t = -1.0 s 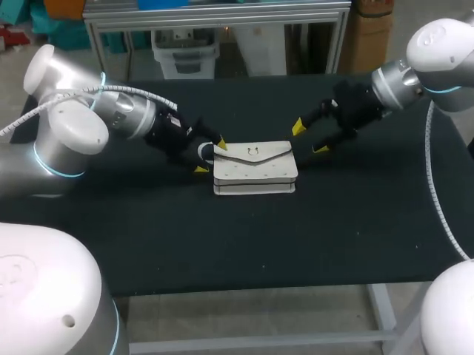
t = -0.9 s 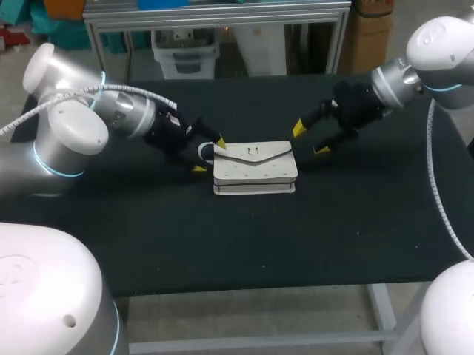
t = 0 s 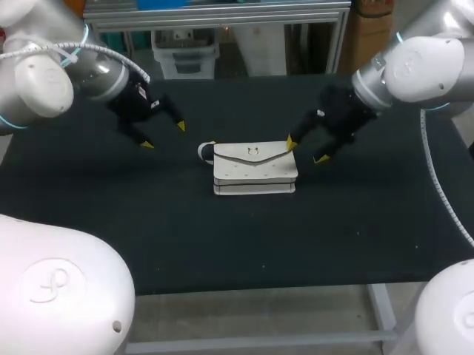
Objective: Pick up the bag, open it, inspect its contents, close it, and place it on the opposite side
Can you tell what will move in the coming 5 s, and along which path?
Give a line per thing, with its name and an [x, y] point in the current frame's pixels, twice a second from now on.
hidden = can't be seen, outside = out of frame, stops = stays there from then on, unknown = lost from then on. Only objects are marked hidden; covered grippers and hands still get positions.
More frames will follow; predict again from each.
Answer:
small white handbag: [253, 167] [253, 167] [252, 166] [251, 165] [266, 157] [283, 150] [310, 138] [340, 124] [371, 115] [378, 112] [384, 108]
robot's left gripper: [165, 133] [147, 119] [142, 122] [139, 123] [135, 124] [129, 117] [126, 115] [123, 113] [127, 113] [134, 113] [135, 113]
robot's right gripper: [306, 152] [297, 162] [292, 163] [289, 160] [301, 149] [323, 141] [330, 134] [377, 117] [410, 109] [426, 100] [426, 100]

